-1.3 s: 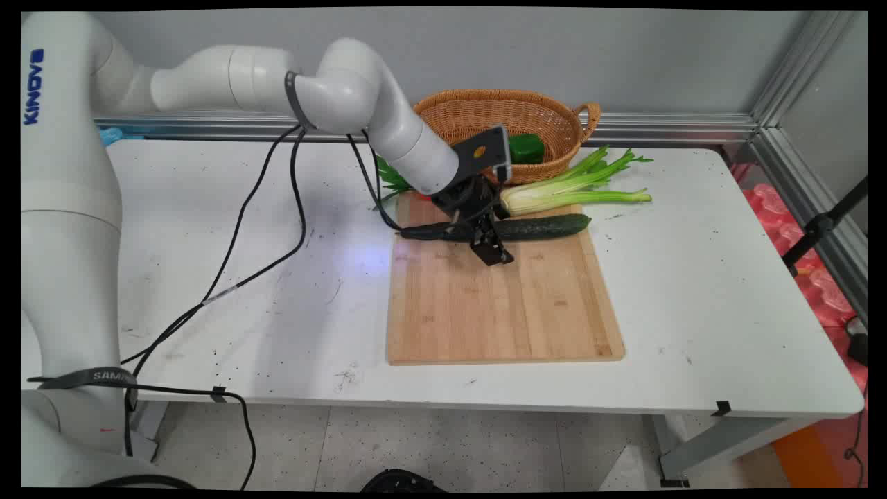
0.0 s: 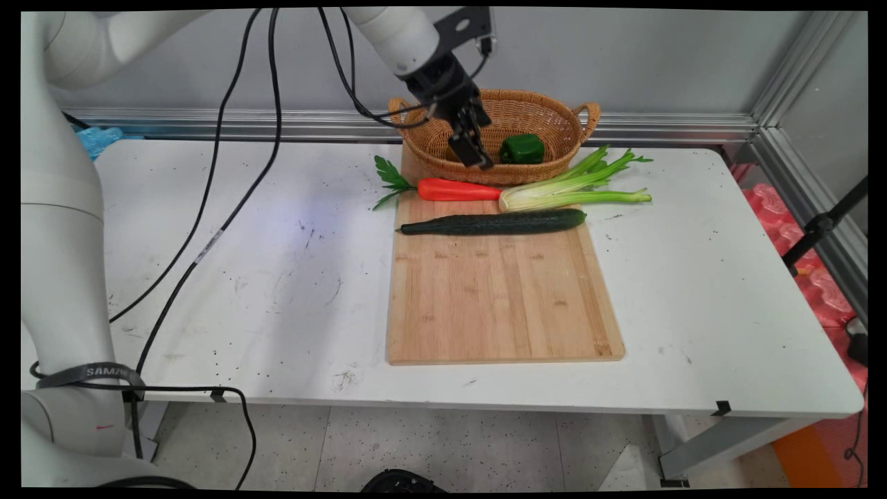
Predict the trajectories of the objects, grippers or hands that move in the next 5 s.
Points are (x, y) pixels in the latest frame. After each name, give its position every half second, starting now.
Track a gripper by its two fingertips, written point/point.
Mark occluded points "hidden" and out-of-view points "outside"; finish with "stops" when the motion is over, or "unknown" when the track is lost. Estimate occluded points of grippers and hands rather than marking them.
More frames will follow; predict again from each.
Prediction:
yellow potato: (464, 155) (464, 155) (464, 155) (464, 155) (464, 155) (464, 155) (464, 155) (463, 154) (468, 147) (489, 125) (515, 142)
robot gripper: (482, 168)/(482, 126) (468, 154)/(467, 115) (470, 149)/(469, 111) (469, 153)/(471, 116) (468, 157)/(473, 122) (465, 163)/(472, 130) (464, 166)/(471, 138) (463, 168)/(468, 145) (470, 161)/(474, 139) (494, 138)/(493, 115) (524, 159)/(520, 132)

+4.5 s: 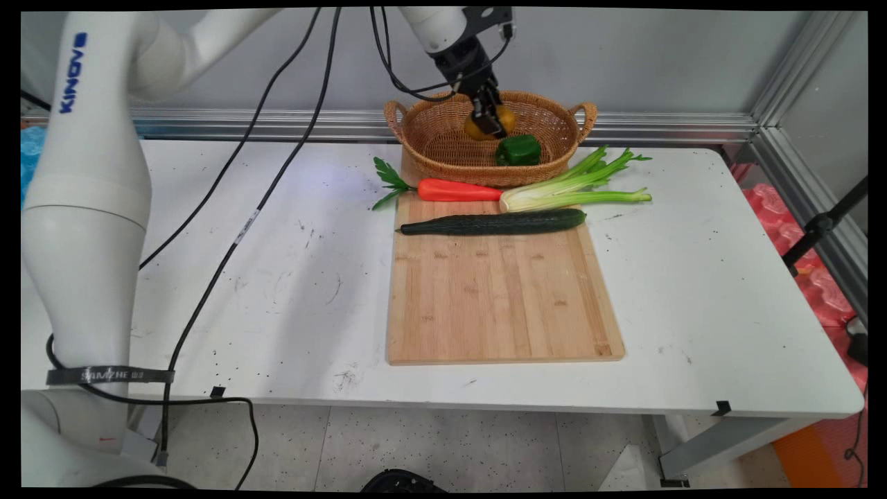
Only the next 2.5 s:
yellow potato: (491, 123) (517, 143) (534, 180) (536, 217) (540, 239) (546, 255)
robot gripper: (496, 136)/(495, 114) (526, 161)/(522, 133) (539, 198)/(537, 169) (541, 235)/(538, 206) (545, 259)/(543, 230) (550, 274)/(549, 245)

